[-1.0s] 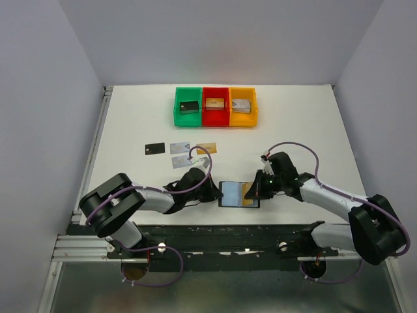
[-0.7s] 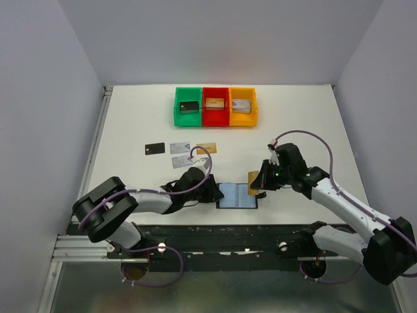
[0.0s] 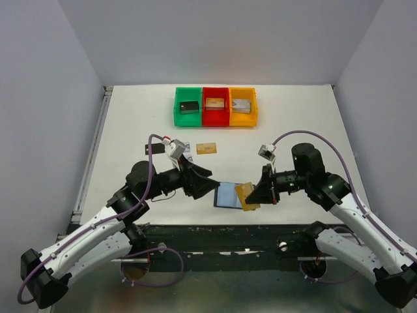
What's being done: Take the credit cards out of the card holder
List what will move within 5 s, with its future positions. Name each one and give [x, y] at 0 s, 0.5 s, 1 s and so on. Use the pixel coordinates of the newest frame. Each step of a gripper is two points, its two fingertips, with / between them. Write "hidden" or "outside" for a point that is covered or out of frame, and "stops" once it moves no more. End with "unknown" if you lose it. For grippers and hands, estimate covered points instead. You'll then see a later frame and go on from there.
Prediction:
gold credit card: [248, 196] [240, 206] [237, 210] [238, 210] [235, 210] [229, 202] [209, 166] [207, 160] [207, 161] [209, 160] [210, 160]
robot's left gripper: [213, 173]/[220, 183] [223, 191]/[225, 200] [224, 194]/[225, 204] [222, 192]/[223, 202] [227, 204]/[227, 205] [225, 204]/[225, 204] [201, 162]/[201, 162] [203, 156]/[203, 156] stops
robot's right gripper: [246, 200]/[246, 200] [239, 211]/[239, 211] [238, 214]/[238, 214] [237, 215]/[237, 215] [234, 215]/[234, 215] [234, 214]/[235, 203] [255, 175]/[265, 168] [247, 182]/[258, 177] [245, 185]/[256, 181] stops

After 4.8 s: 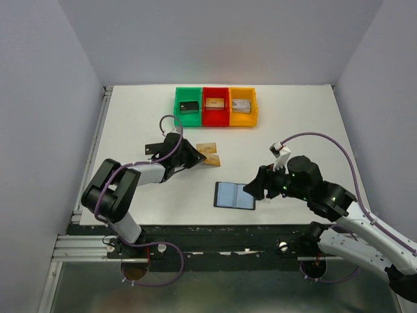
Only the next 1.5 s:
robot's left gripper: [205, 156]/[205, 156] [202, 158]/[204, 156] [193, 159]/[199, 155] [151, 168]/[170, 159]
robot's right gripper: [244, 187]/[255, 183] [244, 187]/[254, 183] [244, 188]/[255, 184] [259, 181]/[272, 178]

